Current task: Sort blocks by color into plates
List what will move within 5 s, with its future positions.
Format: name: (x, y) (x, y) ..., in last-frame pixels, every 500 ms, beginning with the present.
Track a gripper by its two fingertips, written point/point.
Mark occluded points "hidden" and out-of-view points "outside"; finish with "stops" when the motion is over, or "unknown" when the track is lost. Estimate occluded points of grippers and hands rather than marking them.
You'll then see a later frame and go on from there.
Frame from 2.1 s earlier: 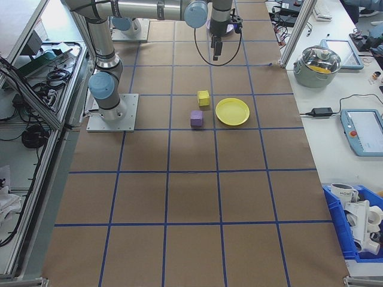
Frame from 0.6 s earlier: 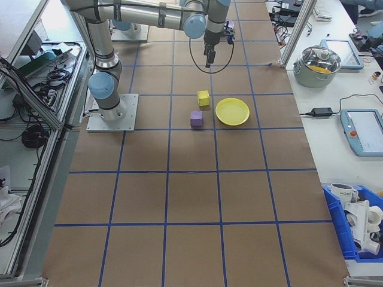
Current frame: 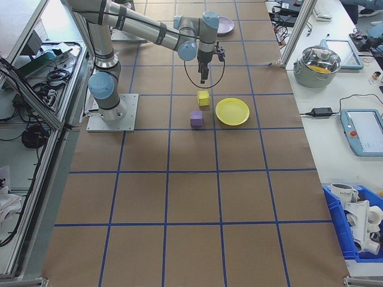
yellow block: (203, 98) (203, 98) (206, 97) (214, 94) (222, 94) (229, 102) (235, 109) stops
purple block: (196, 118) (196, 118) (196, 118) (196, 118) (196, 118) (196, 118) (196, 118) (196, 118) (196, 118) (196, 115) (195, 107)
left gripper: (203, 84)/(203, 80) (205, 95)/(205, 90) (209, 102)/(209, 96) (218, 98)/(217, 92) (225, 98)/(225, 92) (231, 105)/(230, 99) (235, 112)/(233, 106) (221, 116)/(220, 110) (207, 120)/(206, 113) (198, 119)/(198, 112) (197, 112)/(196, 106)

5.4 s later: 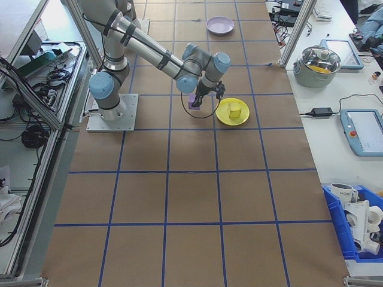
purple block: (194, 102) (193, 83) (192, 64) (190, 47) (193, 50) stops
left gripper: (195, 107)/(195, 100) (193, 88)/(193, 82) (191, 68)/(192, 63) (190, 50)/(191, 45) (196, 54)/(196, 48) (199, 55)/(199, 50) (197, 53)/(197, 49) (195, 51)/(195, 47) stops

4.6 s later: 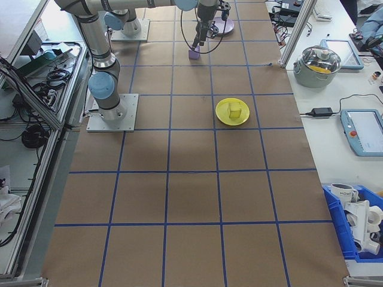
purple block: (194, 53) (194, 53) (194, 53) (199, 44) (213, 18) (216, 21) (219, 24) (222, 26) (225, 26) stops
left gripper: (193, 49)/(193, 45) (194, 50)/(194, 47) (195, 52)/(195, 48) (196, 50)/(196, 46) (200, 44)/(200, 41) stops
right gripper: (202, 45)/(202, 41) (199, 49)/(199, 44) (197, 52)/(197, 47) (200, 45)/(200, 41) (214, 19)/(214, 15) (217, 22)/(217, 18) (220, 25)/(220, 20) (223, 26)/(223, 22) (223, 21)/(223, 17) (224, 19)/(223, 14) outside

